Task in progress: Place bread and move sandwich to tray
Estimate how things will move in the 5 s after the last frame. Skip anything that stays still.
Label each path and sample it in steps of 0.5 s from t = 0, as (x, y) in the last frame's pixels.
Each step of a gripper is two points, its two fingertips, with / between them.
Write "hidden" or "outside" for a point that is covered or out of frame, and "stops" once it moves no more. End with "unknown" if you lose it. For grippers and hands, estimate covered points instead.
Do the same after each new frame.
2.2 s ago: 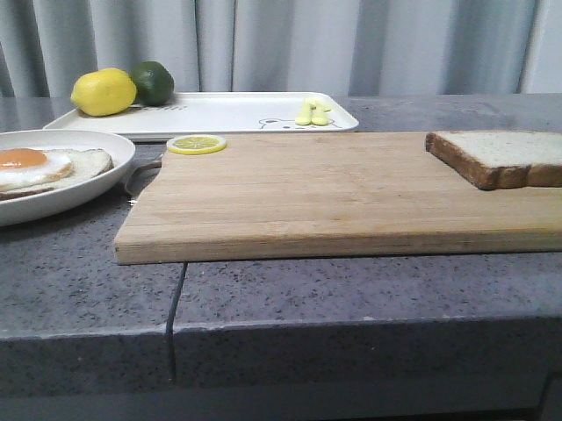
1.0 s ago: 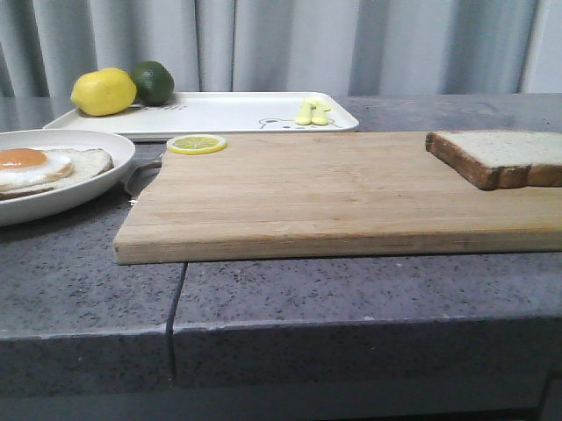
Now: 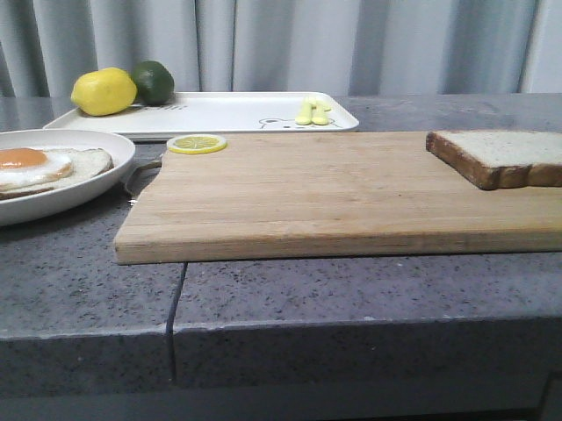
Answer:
bread slice with brown crust: (507, 159) (506, 158) (506, 156) (505, 155) (480, 66) (352, 9) (186, 9) (69, 75) (37, 109) (35, 119) (33, 130)
robot's right gripper: outside outside outside outside outside outside outside (146, 44)/(155, 57) (96, 84)/(106, 96) (92, 113)/(102, 125) (85, 116)/(103, 135)

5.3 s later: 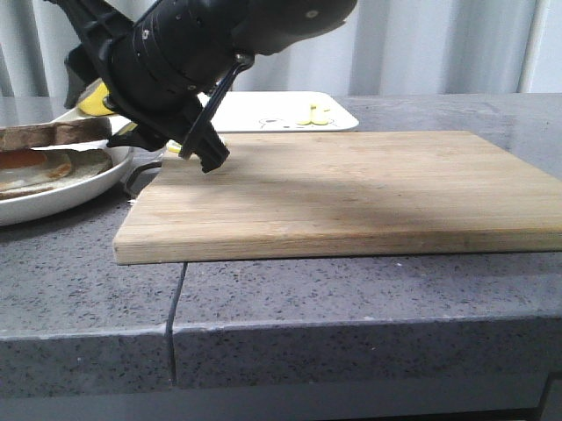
robot's right gripper: (76, 108)/(109, 143) (76, 83)/(119, 129) outside outside outside outside outside outside outside outside outside

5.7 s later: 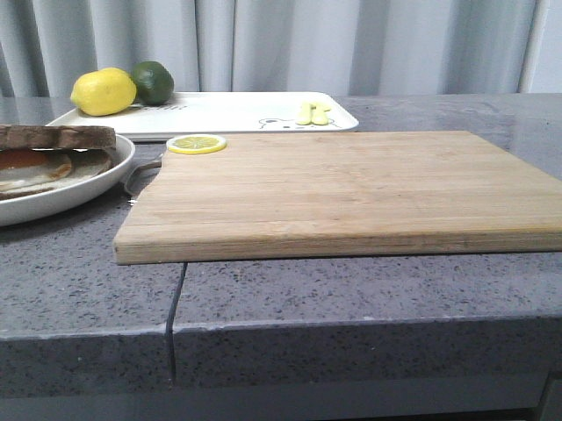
bread slice with brown crust: (35, 137) (39, 136) (50, 103) (85, 14) (130, 8) (169, 25) (208, 43) (221, 57) (220, 70) (218, 80) (219, 85)
round white plate: (33, 177) (37, 176) (44, 146) (76, 46) (119, 34) (160, 52) (201, 70) (215, 85) (213, 97) (213, 105) (213, 109)
fried egg: (22, 168) (25, 168) (32, 130) (74, 32) (123, 22) (163, 42) (203, 62) (217, 78) (217, 90) (216, 99) (216, 104)
pale bread slice: (39, 175) (42, 175) (47, 143) (81, 42) (126, 30) (167, 50) (208, 69) (223, 84) (221, 95) (220, 104) (220, 108)
robot's left gripper: outside outside outside outside (60, 11)/(61, 9) (134, 42)/(136, 41) (158, 77)/(159, 75) (160, 93)/(161, 92) (156, 90)/(157, 89) (158, 115)/(160, 113) (158, 114)/(159, 113)

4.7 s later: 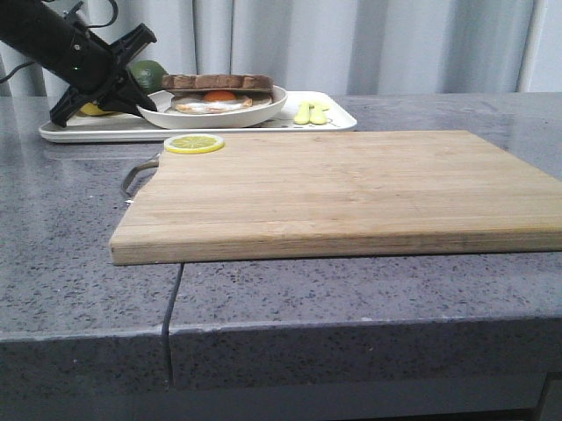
robot's left gripper: (158, 114)/(159, 113) (156, 116)/(164, 108) (150, 114)/(170, 96) (129, 82)/(153, 68) outside outside outside outside outside outside outside

